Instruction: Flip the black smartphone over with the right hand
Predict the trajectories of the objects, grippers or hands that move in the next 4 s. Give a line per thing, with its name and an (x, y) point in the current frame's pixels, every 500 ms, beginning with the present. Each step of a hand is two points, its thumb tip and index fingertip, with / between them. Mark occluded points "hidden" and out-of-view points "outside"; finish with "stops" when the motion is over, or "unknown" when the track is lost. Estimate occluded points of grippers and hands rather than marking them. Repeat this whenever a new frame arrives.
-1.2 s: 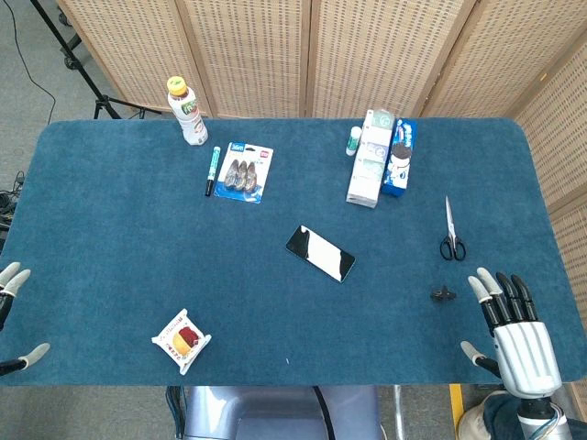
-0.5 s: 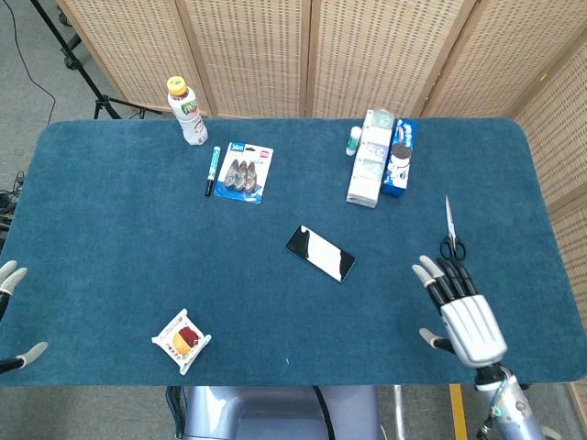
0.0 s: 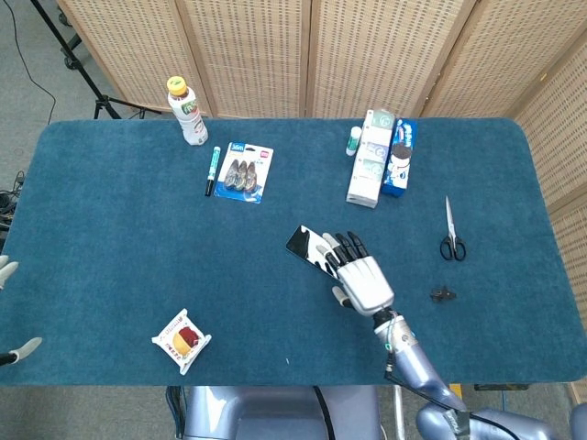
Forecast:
black smartphone with light blue back: (321, 253) (321, 253) (321, 253) (323, 252) (326, 248) (329, 241) (333, 232) stops
right robot hand: (334, 289)/(318, 247) (311, 279)/(296, 243) (315, 276)/(300, 241) (324, 273)/(311, 240) (333, 266)/(320, 238) (338, 254)/(326, 230) (348, 240)/(341, 212) (367, 248)/(360, 204) (381, 266)/(370, 213)

